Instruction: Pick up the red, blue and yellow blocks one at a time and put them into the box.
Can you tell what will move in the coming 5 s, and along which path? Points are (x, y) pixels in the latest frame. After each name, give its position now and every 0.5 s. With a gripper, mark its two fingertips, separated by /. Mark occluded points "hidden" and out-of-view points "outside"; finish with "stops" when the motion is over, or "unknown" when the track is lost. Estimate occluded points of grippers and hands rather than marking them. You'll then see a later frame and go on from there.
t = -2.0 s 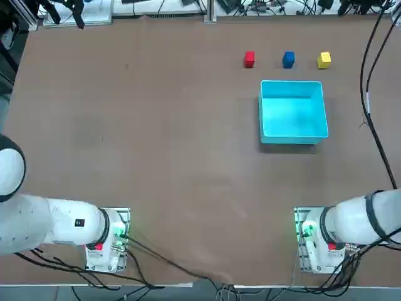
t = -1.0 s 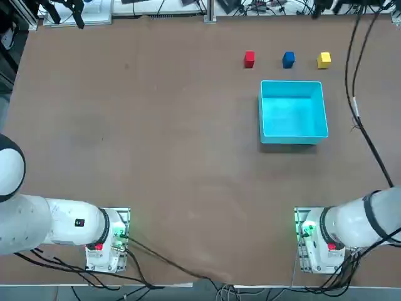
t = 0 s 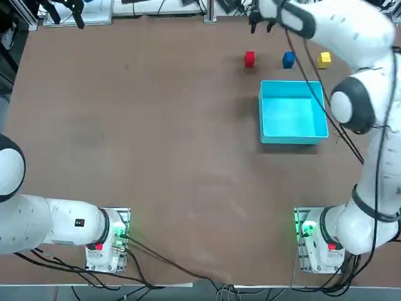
red block: (249, 60) (249, 60) (249, 60) (249, 60) (249, 60) (249, 59) (253, 56) (261, 50) (268, 72) (275, 95) (277, 111)
right gripper: (253, 33)/(268, 32) (243, 47)/(258, 46) (241, 53)/(256, 52) (242, 56)/(256, 56) (242, 60)/(256, 59) (242, 61)/(255, 60) (246, 58)/(259, 57) (254, 52)/(268, 51) (261, 74)/(275, 73) (268, 96)/(282, 95) (270, 111)/(284, 111)

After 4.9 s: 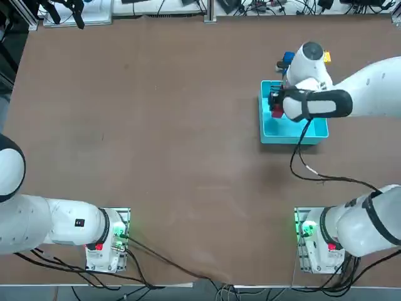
red block: (278, 110) (275, 114) (273, 119) stops
right gripper: (271, 110)/(284, 110) (269, 114)/(283, 115) (267, 118)/(281, 119) (267, 115)/(281, 116) (273, 98)/(287, 97) (280, 73)/(296, 71) (278, 57)/(293, 56) (282, 55)/(297, 54) (283, 56)/(298, 54) (283, 57)/(298, 55) (283, 60)/(295, 59)

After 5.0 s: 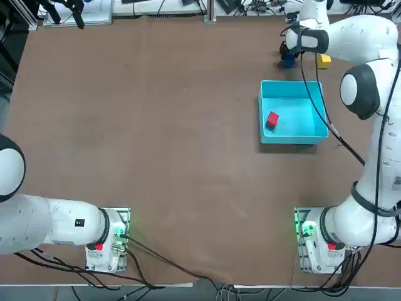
blue block: (288, 60) (289, 57) (289, 64) (288, 76) (283, 92) (278, 102) (274, 104) stops
right gripper: (283, 60)/(295, 59) (283, 58)/(296, 56) (281, 64)/(295, 62) (280, 76)/(295, 74) (276, 92)/(290, 91) (271, 101)/(284, 101) (268, 103)/(282, 104) (269, 100)/(284, 100) (278, 90)/(294, 88) (295, 70)/(311, 69) (306, 57)/(322, 55)

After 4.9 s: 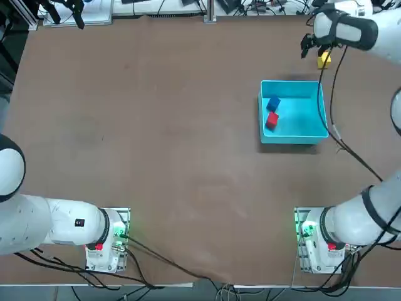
yellow block: (324, 60) (324, 60) (324, 60) (324, 60) (324, 60) (325, 60) (326, 57) (325, 53) (322, 56) (311, 78) (301, 100)
right gripper: (303, 58)/(319, 56) (315, 54)/(330, 51) (316, 55)/(331, 53) (317, 57)/(332, 54) (319, 58)/(333, 55) (319, 59)/(332, 57) (320, 56)/(332, 54) (319, 52)/(332, 49) (315, 54)/(329, 51) (305, 76)/(319, 74) (295, 98)/(308, 97)

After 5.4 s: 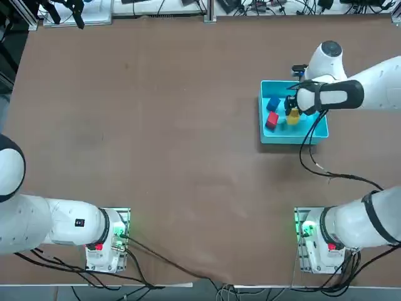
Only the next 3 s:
right gripper: (287, 115)/(300, 114) (286, 113)/(300, 112) (288, 98)/(305, 97) (298, 65)/(317, 64) (309, 42)/(330, 39) (326, 24)/(349, 21) (338, 20)/(362, 19)

